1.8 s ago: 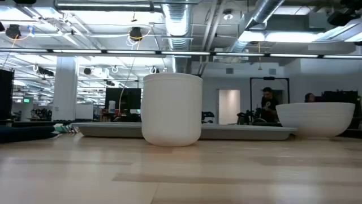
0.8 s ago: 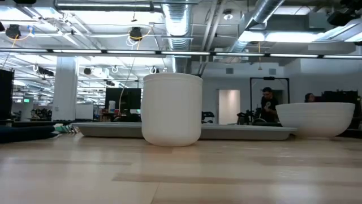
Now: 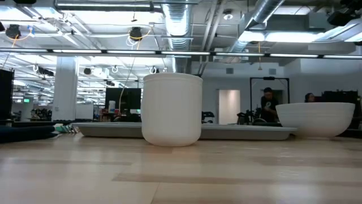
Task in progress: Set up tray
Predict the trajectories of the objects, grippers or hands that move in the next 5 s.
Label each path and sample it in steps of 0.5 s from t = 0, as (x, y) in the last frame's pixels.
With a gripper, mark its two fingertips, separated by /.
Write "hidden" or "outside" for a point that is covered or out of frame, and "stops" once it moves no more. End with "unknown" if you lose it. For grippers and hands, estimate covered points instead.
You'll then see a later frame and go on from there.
robot's left gripper: outside outside outside outside outside (100, 48)/(96, 40) (98, 57)/(93, 50) stops
robot's right gripper: outside outside outside outside outside outside outside (277, 32)/(276, 39) (274, 48)/(274, 55) (274, 49)/(275, 55) (279, 31)/(276, 39)

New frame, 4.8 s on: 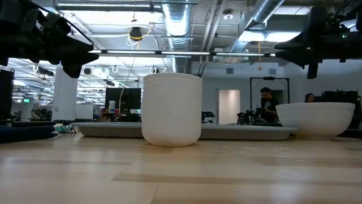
robot's left gripper: (98, 58)/(93, 51) (98, 58)/(93, 51) (98, 58)/(93, 51) (98, 58)/(93, 51) (98, 58)/(93, 51) (100, 53)/(96, 46) (97, 36)/(91, 26) (103, 50)/(99, 40) (135, 42)/(132, 30) (157, 35)/(151, 21) (174, 18)/(169, 6)
robot's right gripper: (274, 47)/(275, 53) (294, 11)/(287, 19) outside (245, 19)/(244, 25) (221, 27)/(221, 35) (216, 43)/(216, 50) (213, 40)/(213, 46) (216, 34)/(217, 40) (251, 66)/(249, 65) (282, 49)/(279, 45) outside

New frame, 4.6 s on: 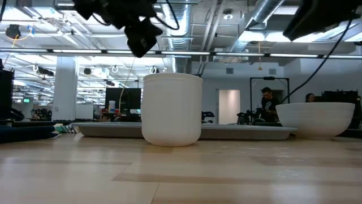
white mug: (172, 109) (172, 109) (172, 109) (172, 109) (172, 109) (172, 109) (172, 109) (172, 109) (172, 109) (170, 109) (165, 101)
robot's left gripper: (162, 30)/(156, 16) (177, 24)/(173, 13) (178, 34)/(177, 27) (175, 41)/(171, 32) (183, 63)/(182, 57) (174, 65)/(174, 58) (174, 74)/(175, 70) (173, 83)/(172, 81) (172, 84)/(170, 80) (169, 101)/(167, 100) (164, 100)/(164, 100)
robot's right gripper: (290, 40)/(286, 38) outside outside/(286, 2) (286, 33)/(279, 38) (290, 30)/(283, 35) stops

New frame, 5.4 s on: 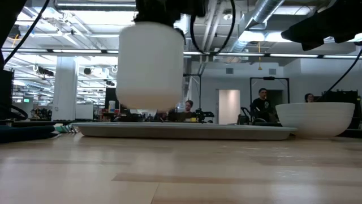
white mug: (150, 67) (151, 66) (140, 83) (136, 94) (134, 107) (132, 114) stops
robot's left gripper: (159, 67)/(159, 67) (155, 58)/(155, 58) (139, 82)/(139, 82) (139, 86)/(139, 86) (135, 104)/(135, 104) (136, 106)/(136, 106) (135, 105)/(135, 106) (136, 105)/(135, 105) (133, 98)/(132, 99) (137, 69)/(137, 64) outside
robot's right gripper: (290, 31)/(283, 36) (289, 29)/(282, 34) (289, 29)/(282, 34) (274, 38)/(270, 41) (272, 39)/(268, 43) (272, 40)/(268, 43) (272, 41)/(268, 44) (272, 41)/(268, 44) (272, 41)/(268, 44) (272, 41)/(268, 44) (269, 54)/(266, 57)

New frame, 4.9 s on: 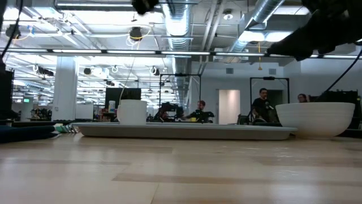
robot's left gripper: outside (118, 10)/outside (125, 54)/(122, 51) (119, 65)/(116, 64) (122, 58)/(117, 59) (124, 48)/(120, 50) (124, 51)/(121, 53) stops
robot's right gripper: (271, 50)/(267, 53) (259, 39)/(257, 42) (265, 40)/(261, 44) (290, 35)/(286, 41) (286, 47)/(285, 49) (277, 70)/(282, 71) (276, 90)/(282, 91) (270, 107)/(275, 108) (281, 106)/(282, 106) (285, 116)/(287, 116) (283, 118)/(285, 118)

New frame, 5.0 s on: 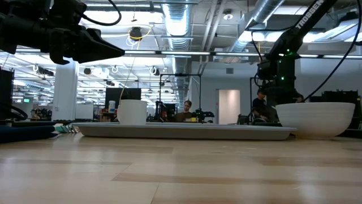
robot's right gripper: (283, 118)/(285, 118) (286, 128)/(288, 128) (280, 112)/(282, 111) (260, 106)/(260, 105) (264, 113)/(262, 112) (258, 112)/(256, 111) (257, 112)/(255, 111) (262, 115)/(259, 114) (261, 119)/(258, 118) (262, 125)/(259, 124) (260, 125)/(257, 124)

